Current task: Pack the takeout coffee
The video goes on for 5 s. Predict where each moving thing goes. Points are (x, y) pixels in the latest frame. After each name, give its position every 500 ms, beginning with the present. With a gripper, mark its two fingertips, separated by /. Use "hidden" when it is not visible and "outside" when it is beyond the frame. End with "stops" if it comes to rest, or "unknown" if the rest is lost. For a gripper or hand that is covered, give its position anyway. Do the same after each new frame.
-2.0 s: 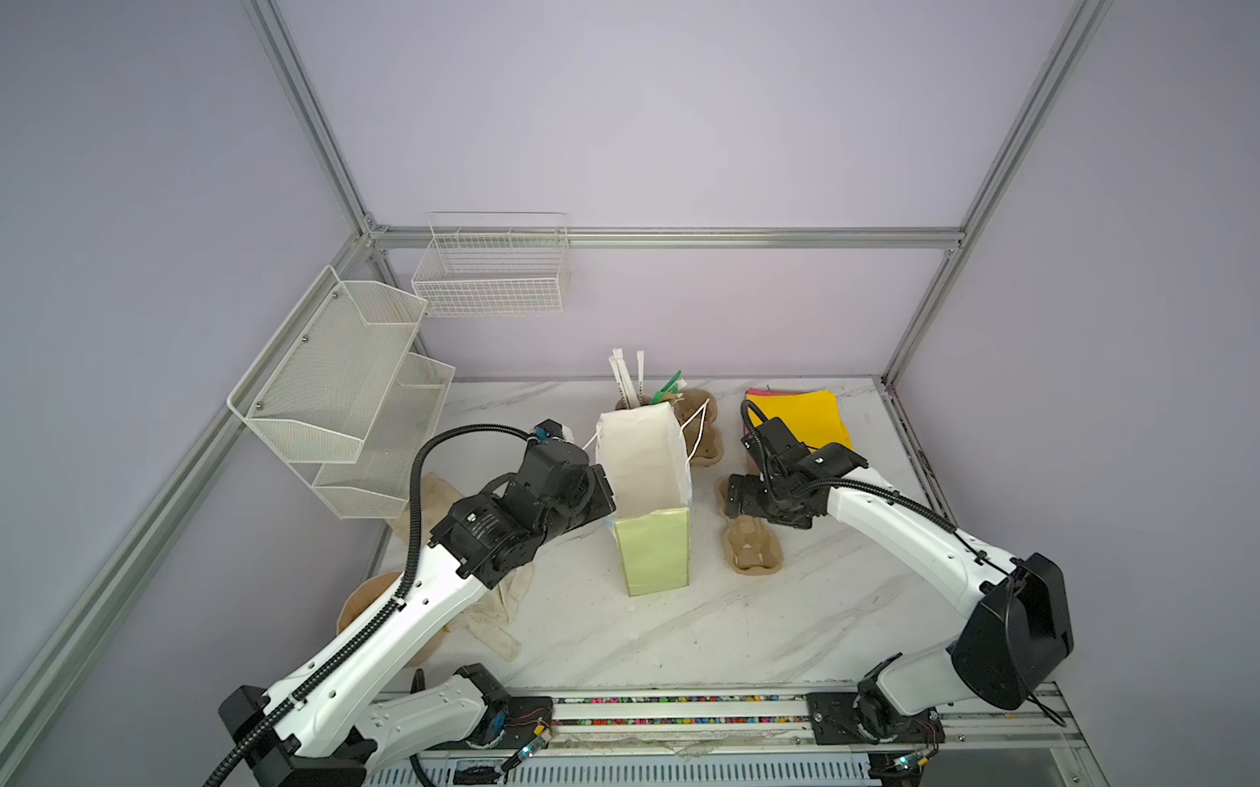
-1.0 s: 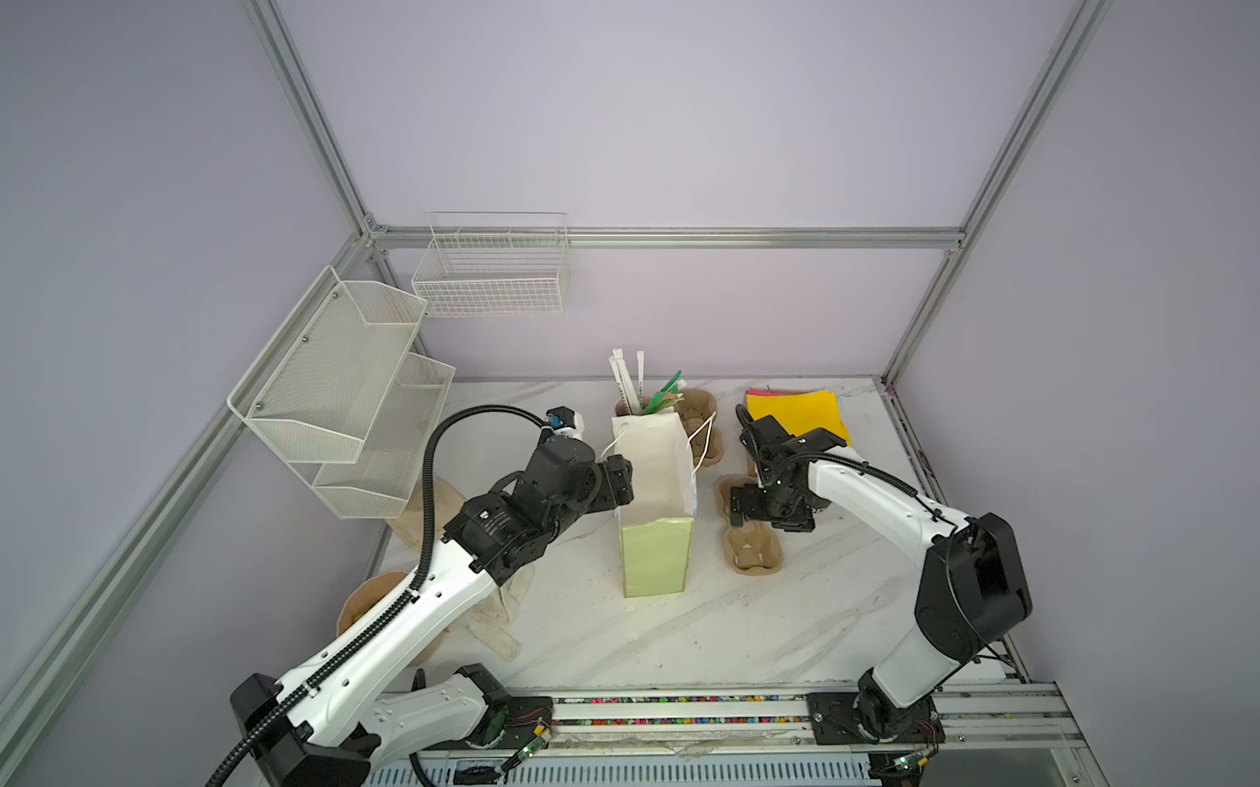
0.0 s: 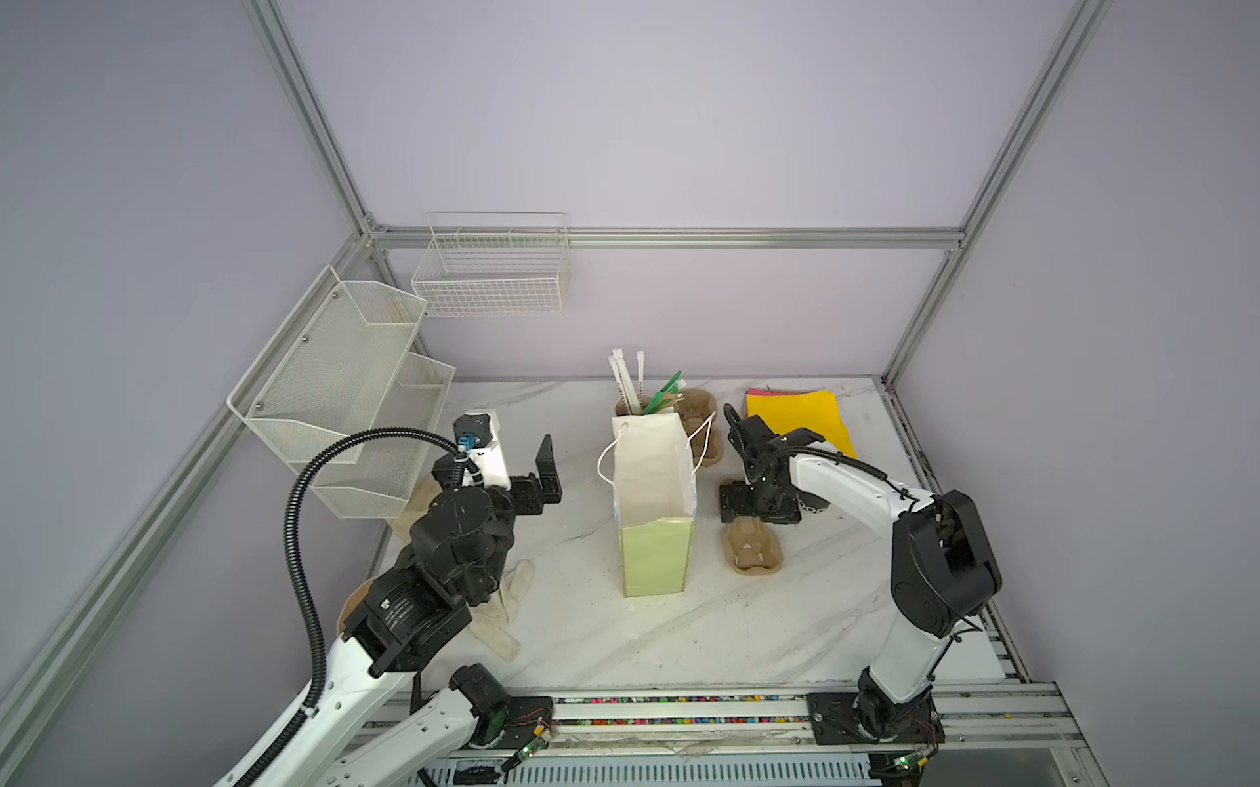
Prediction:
printed paper gift bag: (654, 504) (654, 504) (654, 504) (654, 504) (654, 504) (655, 503) (661, 502) (672, 502) stops
brown pulp cup carrier: (748, 525) (748, 525) (748, 525) (748, 525) (748, 524) (759, 507) (777, 453) (766, 411) (714, 415) (685, 441) (680, 456)
robot's left gripper: (480, 438)/(550, 438) (473, 444)/(543, 442) (474, 444)/(544, 443) (481, 444)/(550, 443) (500, 483)/(562, 476) (530, 534)/(582, 521) (569, 555)/(614, 538) (595, 556)/(638, 540) (591, 527)/(635, 514) (572, 495)/(619, 486) (554, 489)/(604, 484)
robot's right gripper: (726, 520)/(773, 521) (726, 518)/(773, 519) (726, 526)/(772, 527) (723, 521)/(766, 523) (724, 523)/(763, 525) (735, 504)/(776, 507) (752, 448)/(798, 453) (750, 401)/(800, 405) (662, 422)/(710, 413) (656, 446)/(702, 434) (656, 460)/(700, 448)

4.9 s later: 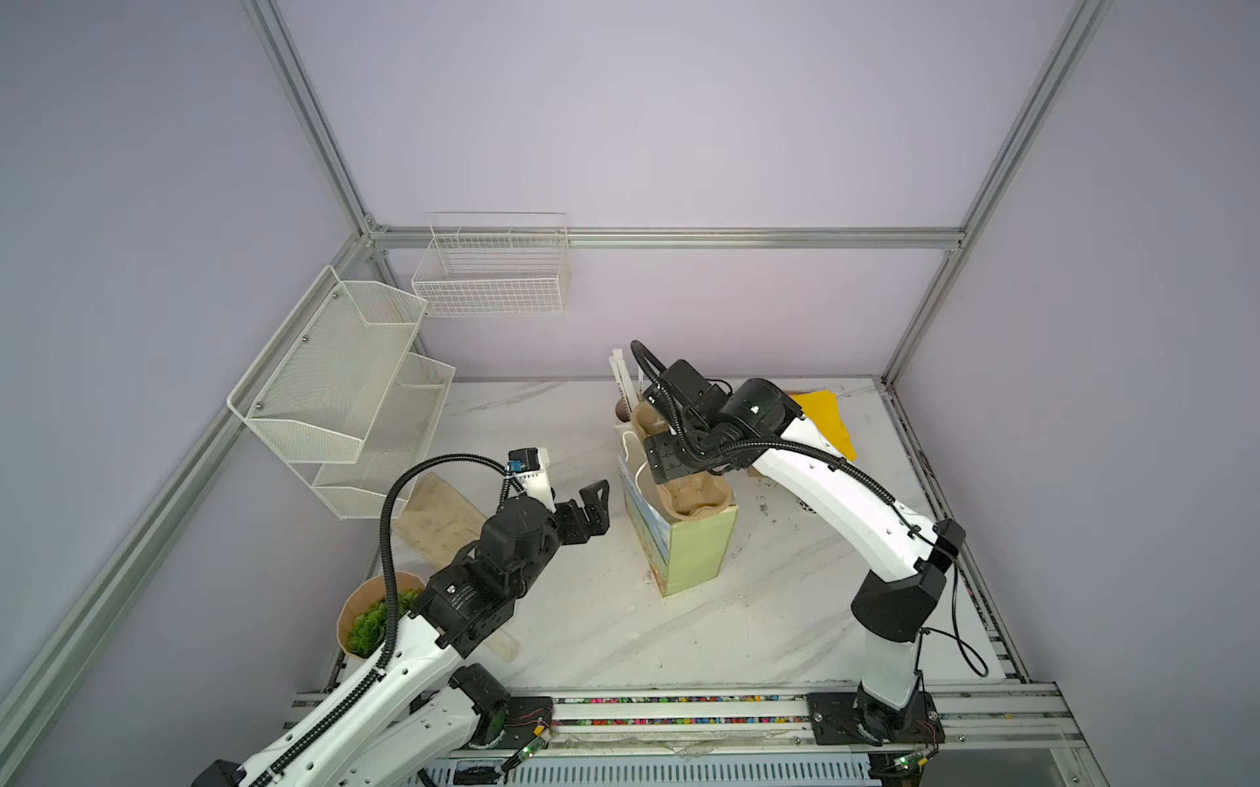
printed paper gift bag: (679, 504) (679, 504) (679, 504) (679, 504) (679, 504) (679, 504) (679, 504) (687, 488) (711, 525) (704, 540) (688, 536)
brown pulp cup carrier: (681, 460) (676, 441) (673, 462) (671, 480) (671, 480) (671, 480) (671, 480) (679, 472) hidden (685, 547) (671, 545)
robot's left gripper: (556, 490)/(606, 484) (558, 490)/(609, 485) (556, 487)/(607, 482) (554, 486)/(605, 482) (548, 485)/(600, 482) (537, 479)/(592, 478) (536, 476)/(593, 477) (533, 475)/(590, 476) (510, 470)/(569, 471) (559, 481)/(612, 498) (590, 518)/(635, 532)
robot's right gripper: (654, 463)/(699, 450) (648, 438)/(693, 429) (653, 464)/(696, 452) (659, 461)/(703, 451) (662, 464)/(704, 454) (699, 436)/(746, 428) (705, 472)/(737, 466) (717, 464)/(719, 464) (698, 523)/(700, 522) (693, 527)/(695, 526) (675, 527)/(677, 526)

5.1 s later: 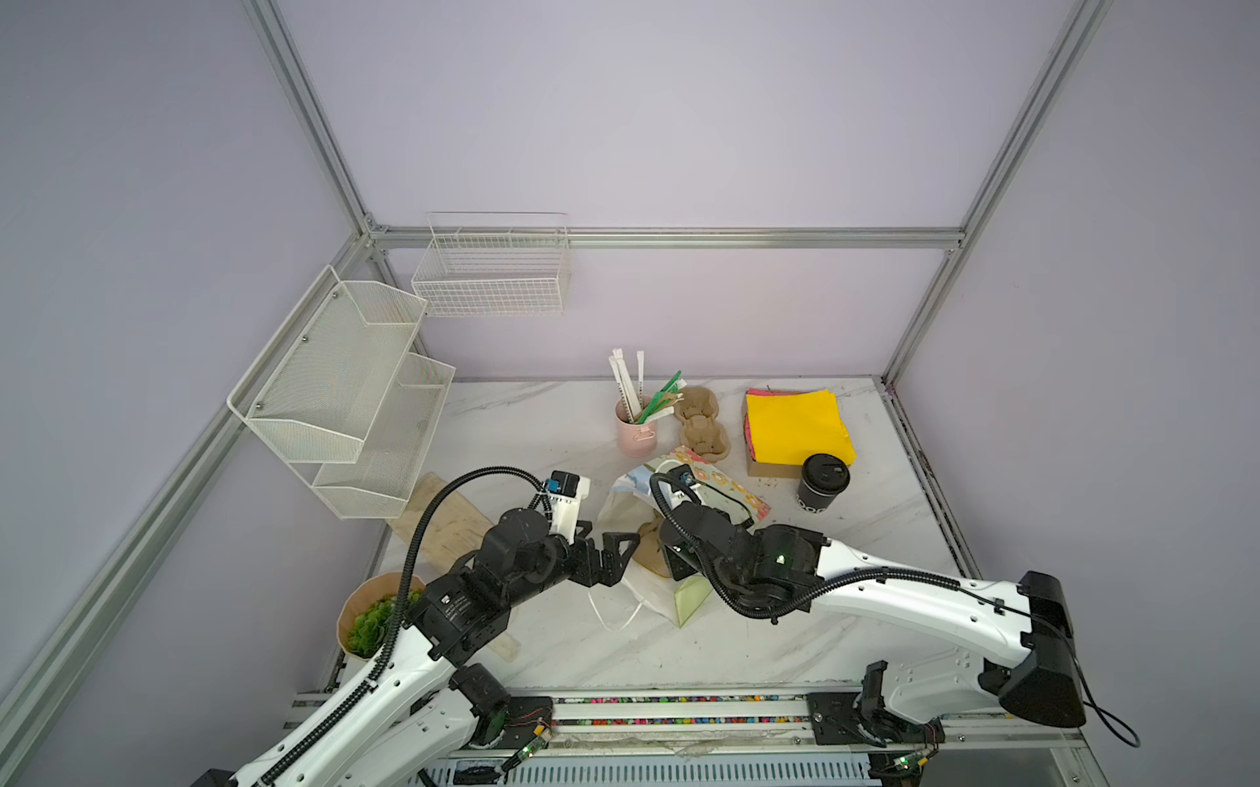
robot's left gripper: (593, 525)/(638, 538) (601, 554)/(642, 551) (600, 557)/(642, 552) (607, 569)/(645, 562) (617, 570)/(648, 562) (618, 558)/(647, 547) (626, 552)/(641, 546) (628, 545)/(631, 543) (620, 540)/(621, 540) (642, 496)/(643, 496) (654, 475)/(655, 475)
robot's right gripper: (672, 527)/(674, 526) (659, 536)/(672, 531) (674, 515)/(713, 508) (746, 486)/(782, 496) (765, 483)/(798, 497) (760, 478)/(789, 493) (758, 480)/(785, 495) (760, 480)/(787, 495) (758, 479)/(787, 493) (737, 486)/(768, 487) (733, 508)/(763, 493)

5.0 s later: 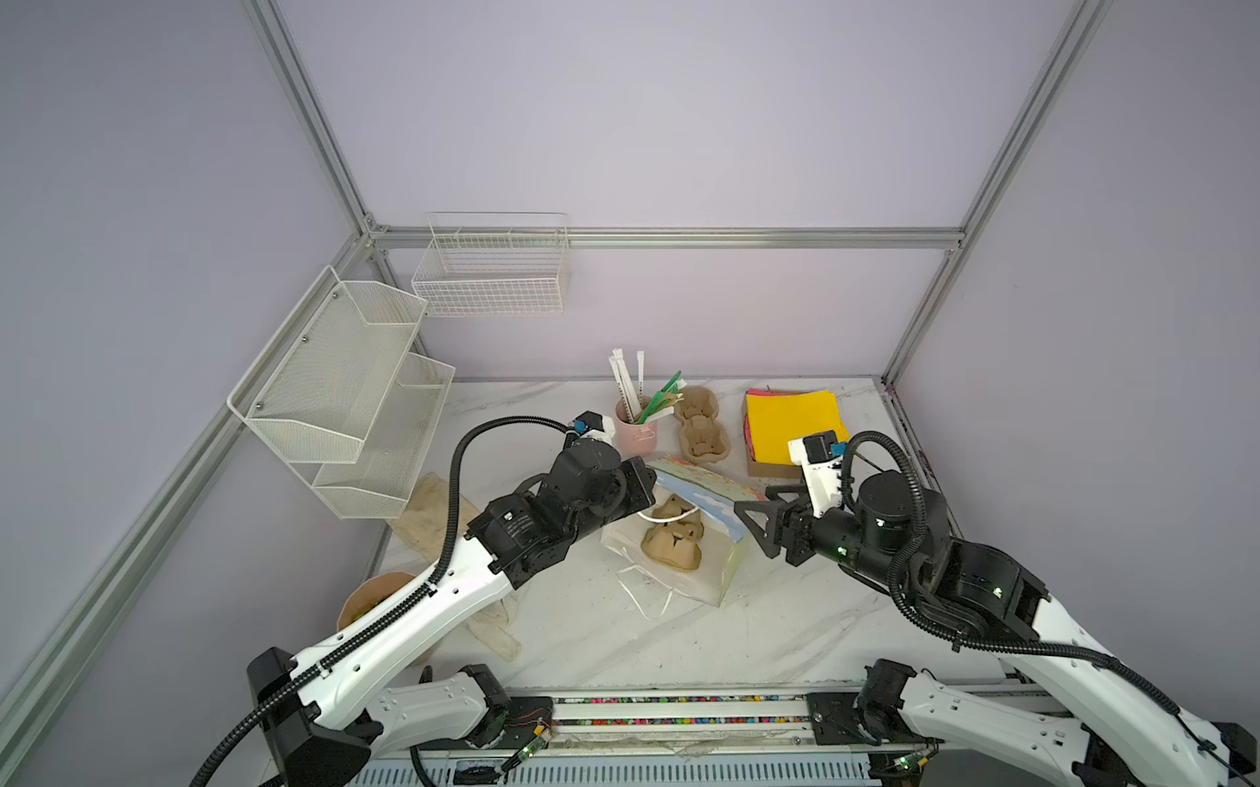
robot's right gripper: (733, 508)/(763, 493) (634, 617)/(665, 580) (633, 615)/(663, 583) (651, 586)/(677, 563) (656, 577)/(682, 554) (670, 574)/(693, 553) (667, 576)/(686, 560) (670, 573)/(694, 553) (656, 564)/(691, 544) (666, 550)/(709, 540) (670, 547)/(718, 540)

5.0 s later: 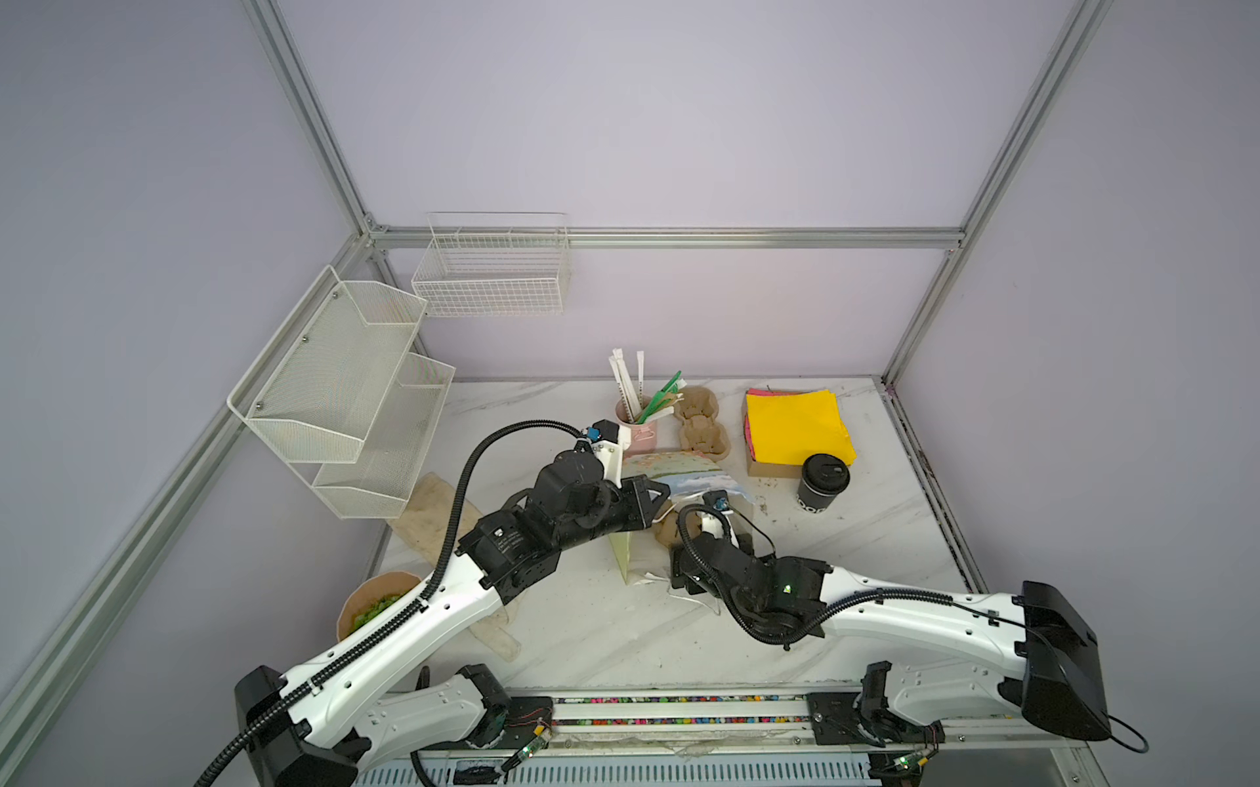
printed paper gift bag: (677, 517) (644, 533) (642, 539) (646, 542) (654, 539) (652, 542) (649, 545) (644, 546) stops
robot's left gripper: (668, 491)/(669, 490) (676, 497)/(677, 497) (673, 514)/(674, 514) (676, 526)/(677, 527) (679, 550)/(679, 550) (677, 559)/(678, 560) stops

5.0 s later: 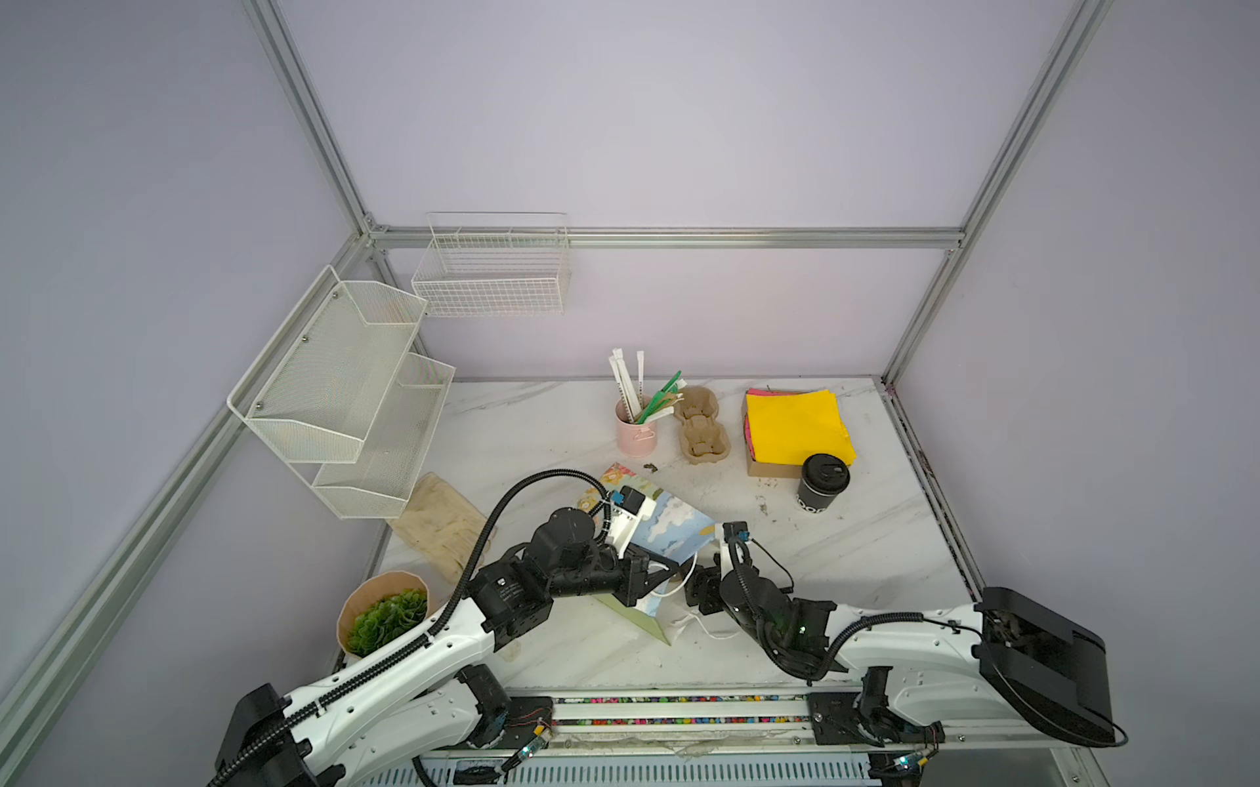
robot's left gripper: (676, 567)/(678, 568) (679, 566)/(683, 567) (633, 518)/(667, 531) (533, 495)/(572, 480) (515, 509)/(554, 490) (528, 519)/(563, 498) (536, 519)/(570, 497) (539, 521)/(572, 497) (540, 524)/(573, 500) (543, 527)/(575, 502) (561, 509)/(587, 483)
robot's right gripper: (681, 563)/(715, 557) (673, 568)/(699, 567) (692, 559)/(715, 562) (706, 541)/(731, 547) (679, 548)/(698, 554) (667, 555)/(688, 564) (666, 556)/(688, 565) (657, 580)/(682, 588) (666, 580)/(691, 588) (667, 578)/(682, 582) (678, 580)/(685, 581)

